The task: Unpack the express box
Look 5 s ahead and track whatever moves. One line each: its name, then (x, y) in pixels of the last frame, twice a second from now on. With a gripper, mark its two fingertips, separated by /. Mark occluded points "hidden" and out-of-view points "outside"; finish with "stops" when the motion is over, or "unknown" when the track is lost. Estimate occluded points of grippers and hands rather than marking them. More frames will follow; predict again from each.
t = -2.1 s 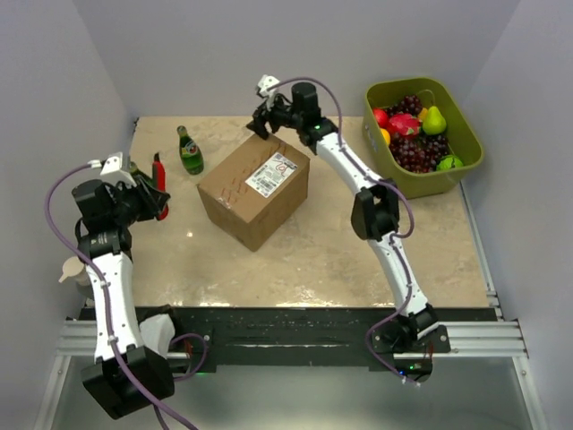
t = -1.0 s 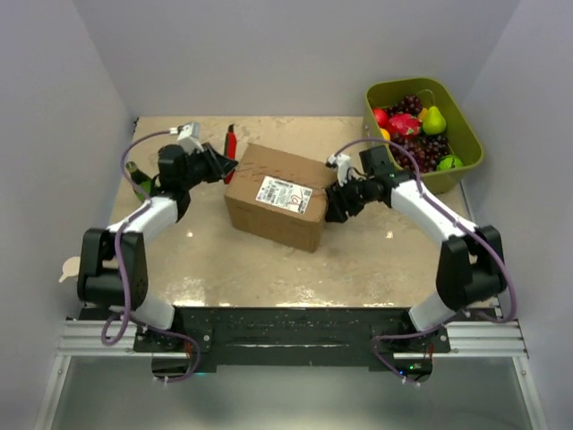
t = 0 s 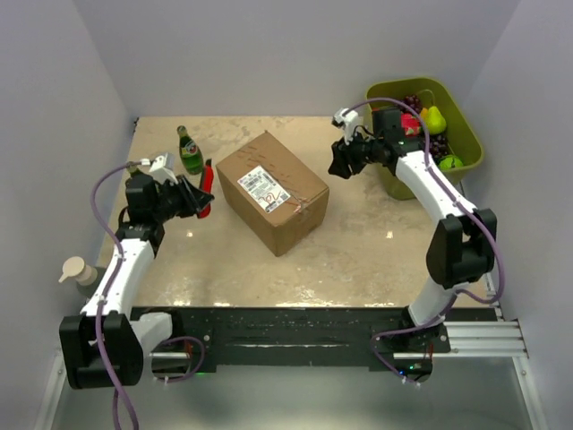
brown cardboard box: (272, 193) (268, 201) (270, 204) (273, 203) (279, 210) (282, 218) (280, 221) (277, 221) (270, 214) (266, 211) (266, 211)
red utility knife: (205, 189) (231, 164) (210, 149) (195, 180) (211, 195) (213, 192) (202, 201) (194, 205) (191, 198) (187, 186) (174, 156)
robot's left gripper: (207, 196)/(212, 195) (236, 181)/(239, 179) (222, 162)/(226, 160) (197, 197)/(201, 195) (219, 203)/(223, 201) (226, 191)/(229, 188) (195, 185)/(199, 183) (193, 218)/(195, 216) (197, 216)/(198, 215) (189, 192)/(191, 192) (175, 158)/(178, 157)
robot's right gripper: (328, 171)/(336, 162) (295, 230)/(300, 217) (299, 221)/(302, 203) (302, 127)/(313, 111) (314, 168)/(324, 158) (324, 191)/(337, 179) (308, 144)/(317, 131) (267, 202)/(268, 198) (265, 182)/(265, 182) (270, 193)/(274, 180) (261, 253)/(254, 219)

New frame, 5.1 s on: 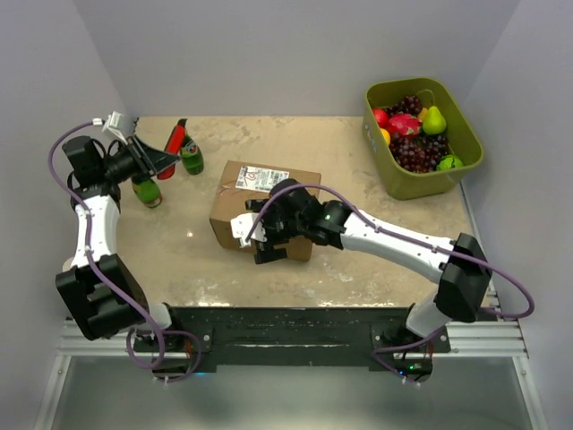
brown cardboard box: (266, 211) (297, 197) (297, 197) (297, 202) stops
red utility knife: (172, 150) (191, 167) (205, 166) (204, 177) (204, 188) (210, 194) (214, 197) (216, 197) (218, 199) (219, 202) (220, 205)
robot's left gripper: (175, 157)/(178, 156) (195, 174)/(197, 172) (217, 173)/(219, 171) (203, 183)/(204, 181) (206, 199)/(208, 198) (214, 202)/(214, 201) (217, 203)/(218, 201) (218, 203)/(219, 201) (220, 205)/(221, 203) (221, 209)/(221, 207) (223, 213)/(224, 212)
robot's right gripper: (260, 251)/(254, 216) (293, 230)/(289, 201) (265, 150)/(282, 118) (266, 141)/(280, 120) (262, 149)/(275, 126) (264, 176)/(277, 153) (264, 185)/(276, 164) stops

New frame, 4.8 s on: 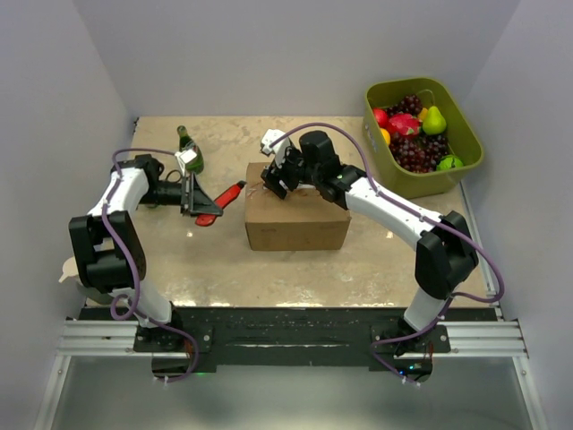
red utility knife: (219, 204) (221, 207) (223, 210) (224, 213) (228, 218) (225, 230) (224, 238) (229, 232) (233, 227) (239, 218) (242, 214)
robot's left gripper: (222, 212)/(223, 211) (225, 215)/(226, 214) (227, 220)/(228, 218) (230, 224)/(231, 223) (234, 229)/(235, 228) (238, 240)/(239, 239) (227, 244)/(229, 246) (236, 233)/(237, 236) (238, 233)/(240, 237) (237, 227)/(239, 232) (250, 218)/(252, 222)
robot's right gripper: (264, 186)/(275, 165) (263, 186)/(275, 165) (263, 186)/(275, 164) (263, 186)/(275, 164) (263, 187)/(275, 164) (264, 187)/(276, 164) (270, 176)/(276, 145) (250, 214)/(244, 187) (246, 215)/(241, 197) (248, 208)/(248, 206) (255, 201)/(255, 199)

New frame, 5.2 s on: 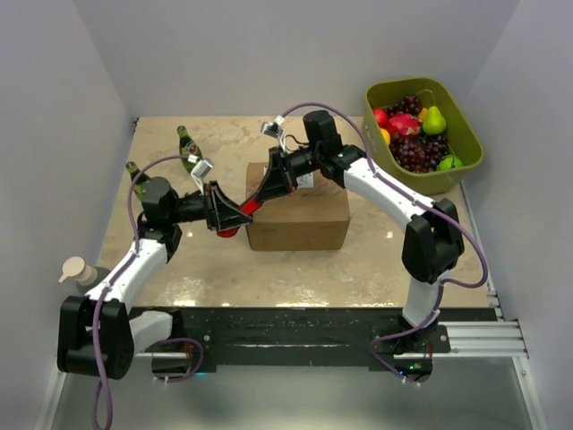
red utility knife: (243, 214) (240, 209) (197, 180) (211, 193) (214, 193) (216, 194) (216, 194) (216, 194) (216, 196) (219, 202) (223, 207)
robot's left gripper: (252, 216)/(253, 219) (249, 211)/(249, 212) (205, 182)/(206, 181) (219, 197)/(220, 195) (222, 197)/(223, 196) (224, 199)/(224, 197) (221, 197)/(222, 195) (223, 198)/(223, 196) (225, 200)/(225, 199) (229, 209)/(230, 208) (233, 217)/(235, 215)
robot's right gripper: (255, 198)/(255, 197) (259, 197)/(258, 193) (276, 159)/(288, 137) (279, 183)/(291, 159) stops

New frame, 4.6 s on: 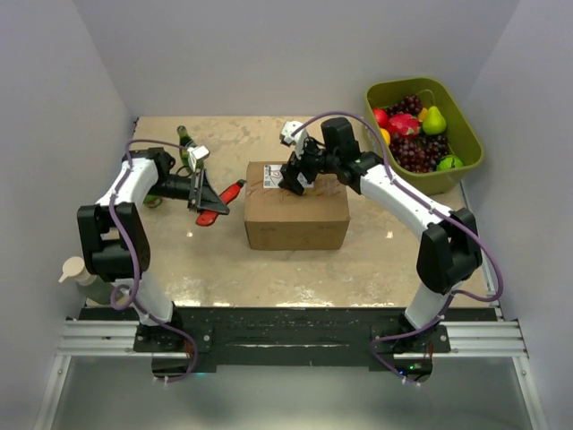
red utility knife: (219, 203) (224, 209) (224, 211) (225, 212) (229, 216) (232, 221) (229, 218) (233, 217) (235, 215) (239, 206) (247, 191)
robot's left gripper: (229, 211)/(230, 209) (234, 218)/(236, 217) (235, 222)/(236, 220) (235, 221)/(236, 220) (243, 231)/(244, 229) (246, 234)/(247, 233) (240, 230)/(241, 231) (247, 230)/(247, 233) (246, 228)/(247, 231) (248, 223)/(249, 226) (242, 211)/(243, 214)
robot's right gripper: (279, 185)/(291, 160) (279, 185)/(291, 160) (279, 185)/(291, 160) (279, 185)/(290, 160) (279, 185)/(290, 160) (279, 186)/(290, 161) (258, 186)/(260, 159) (244, 200)/(243, 180) (243, 204)/(242, 197) (239, 206)/(237, 197) (244, 190)/(244, 189)

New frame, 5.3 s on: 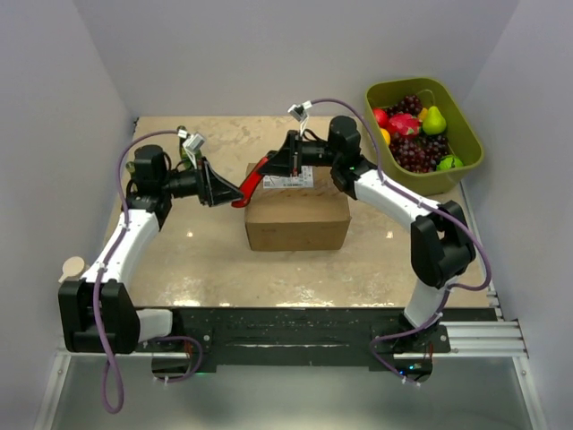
red utility knife: (252, 180) (249, 181) (252, 183) (254, 179) (252, 190) (253, 192) (258, 190) (258, 191) (244, 186) (214, 177) (211, 183)
robot's left gripper: (240, 190)/(244, 194) (248, 184)/(250, 188) (254, 187)/(254, 189) (257, 181)/(258, 185) (253, 190)/(254, 194) (251, 194)/(255, 205) (257, 189)/(259, 196) (261, 192)/(261, 195) (247, 177)/(248, 178) (214, 180)/(215, 178) (215, 191)/(216, 189)
robot's right gripper: (257, 171)/(258, 170) (255, 170)/(255, 169) (267, 174)/(269, 160) (269, 184)/(264, 155) (266, 191)/(263, 178) (264, 185)/(263, 183) (268, 182)/(268, 181) (268, 180)/(268, 179) (276, 153)/(277, 140) (280, 189)/(291, 163) (281, 190)/(291, 164)

